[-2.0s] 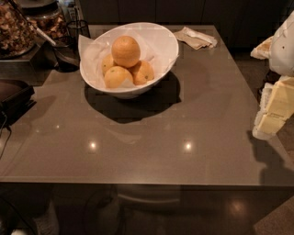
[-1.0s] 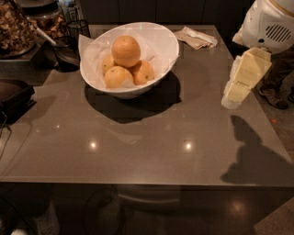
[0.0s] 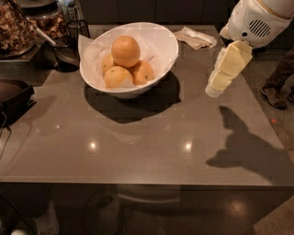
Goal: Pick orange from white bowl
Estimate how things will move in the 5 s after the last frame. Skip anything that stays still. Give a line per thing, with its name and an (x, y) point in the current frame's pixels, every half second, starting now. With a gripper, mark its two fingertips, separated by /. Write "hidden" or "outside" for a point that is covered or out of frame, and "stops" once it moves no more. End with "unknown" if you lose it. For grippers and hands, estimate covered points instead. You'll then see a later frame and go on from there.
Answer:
robot gripper: (211, 94)/(220, 34) (194, 84)/(207, 28) (187, 80)/(199, 26) (177, 76)/(192, 25) (158, 67)/(173, 22) (155, 66)/(171, 21) (146, 67)/(163, 22) (139, 66)/(155, 21) (133, 64)/(147, 20) (124, 63)/(140, 21) (124, 64)/(140, 22)

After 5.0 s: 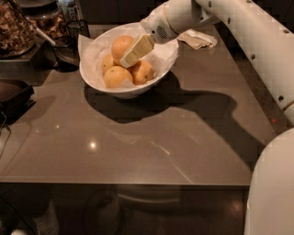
orange: (126, 51) (126, 51) (126, 51) (126, 51) (125, 52) (124, 50) (124, 46) (129, 44) (130, 41) (131, 43) (130, 45)
robot gripper: (124, 64)/(140, 22) (120, 70)/(135, 31) (117, 70)/(131, 34) (115, 70)/(127, 36) (115, 67)/(125, 38) (114, 63)/(124, 36) (114, 59)/(126, 30) (119, 56)/(132, 27) (119, 53)/(133, 24) (118, 54)/(132, 25) (115, 56)/(129, 27)

